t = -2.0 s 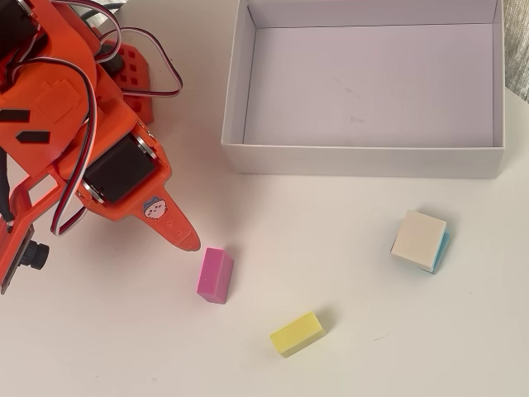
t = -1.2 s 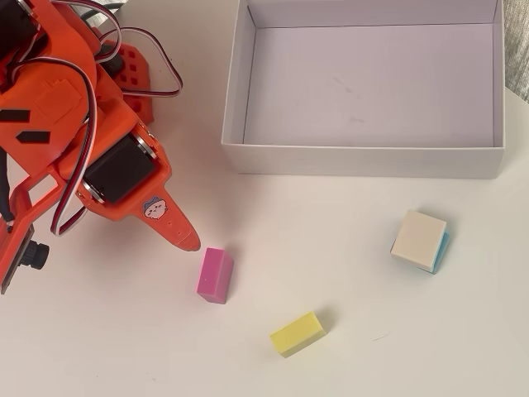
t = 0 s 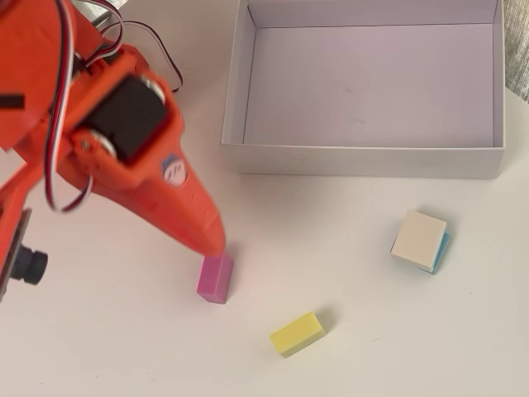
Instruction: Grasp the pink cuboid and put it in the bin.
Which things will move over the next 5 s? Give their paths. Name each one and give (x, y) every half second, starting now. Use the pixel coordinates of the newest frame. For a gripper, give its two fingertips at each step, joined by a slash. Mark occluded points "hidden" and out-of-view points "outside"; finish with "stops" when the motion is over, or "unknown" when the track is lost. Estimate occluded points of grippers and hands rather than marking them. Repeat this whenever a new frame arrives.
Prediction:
pink cuboid: (215, 275) (215, 275) (215, 275) (215, 275) (215, 275) (212, 274) (208, 273) (205, 255) (268, 155) (327, 49) (348, 71)
gripper: (213, 263)/(215, 264) (175, 231)/(249, 220) (148, 251)/(208, 251) (157, 264)/(211, 266) (170, 279)/(222, 280) (186, 271)/(235, 270) (189, 272)/(235, 271) (178, 262)/(189, 262) (308, 126)/(320, 128) (301, 66)/(311, 61) (319, 91)/(419, 29)

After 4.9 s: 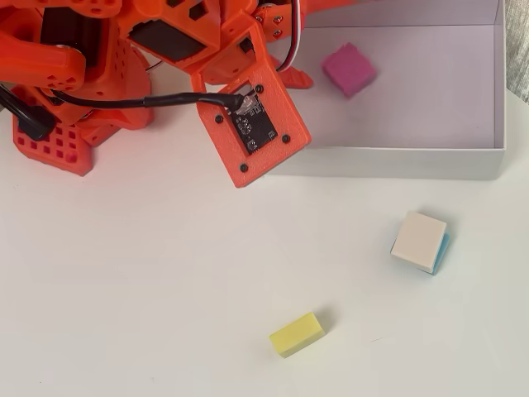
gripper: (298, 85)/(397, 24) (284, 260)/(334, 246) (179, 248)/(220, 290) (178, 242)/(179, 243) (175, 246)/(175, 246) stops

